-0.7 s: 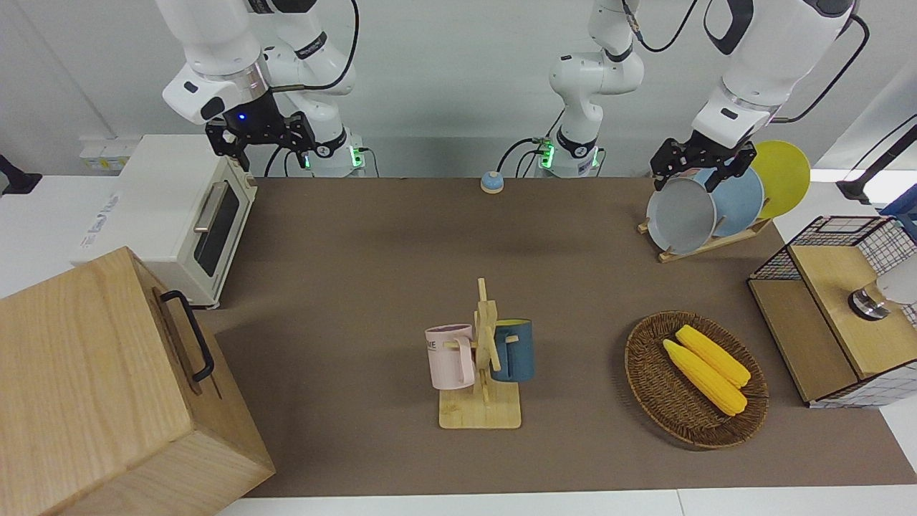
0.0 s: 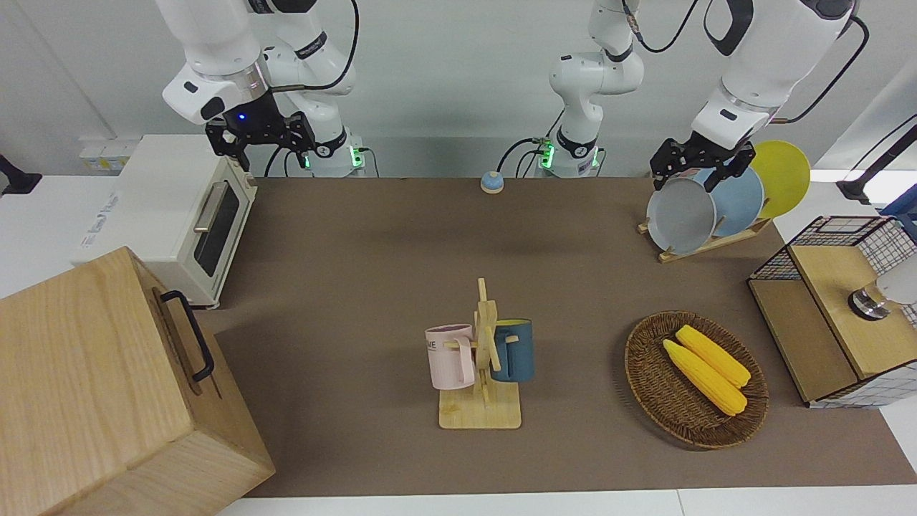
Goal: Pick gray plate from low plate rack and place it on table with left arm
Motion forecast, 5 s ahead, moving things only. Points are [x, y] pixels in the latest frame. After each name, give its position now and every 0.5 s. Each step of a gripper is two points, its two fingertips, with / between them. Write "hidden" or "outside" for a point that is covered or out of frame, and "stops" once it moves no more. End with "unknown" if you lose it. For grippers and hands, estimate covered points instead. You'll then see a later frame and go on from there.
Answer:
gray plate: [681, 216] [681, 216] [681, 216] [681, 216] [681, 216] [681, 216] [679, 216] [685, 211] [692, 193] [671, 189] [635, 198]
robot's left gripper: [659, 187]/[705, 188] [651, 173]/[695, 173] [643, 167]/[684, 167] [680, 177]/[720, 170] [687, 191]/[723, 179] [682, 199]/[716, 188] [695, 200]/[705, 196] [701, 197]/[706, 195] [717, 168]/[722, 166] [687, 175]/[692, 173] [639, 187]/[643, 187]

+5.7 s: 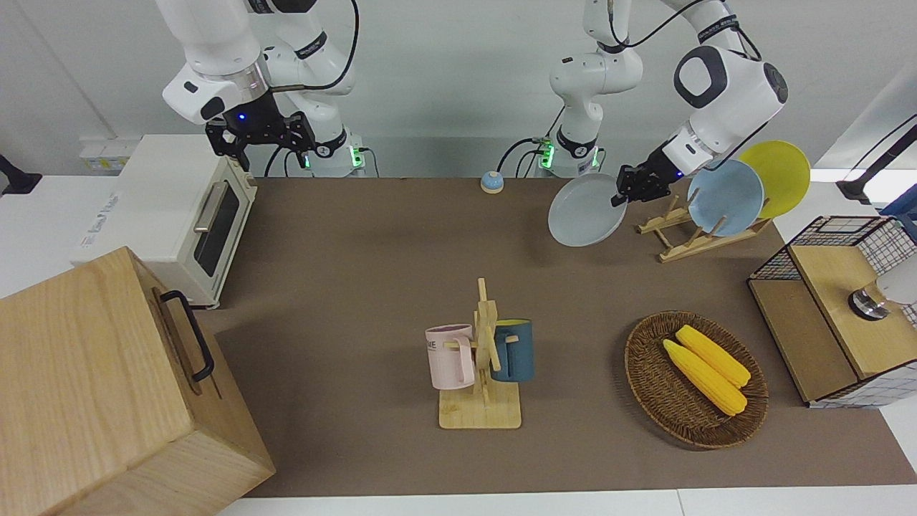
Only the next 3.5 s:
gray plate: [587, 209] [577, 222] [574, 226] [573, 229] [568, 236] stops
robot's left gripper: [613, 204]/[617, 206] [602, 218]/[606, 219] [598, 223]/[601, 224] [597, 224]/[601, 225] [593, 221]/[608, 227] [595, 222]/[612, 228] [616, 212]/[647, 218] [637, 192]/[678, 195]

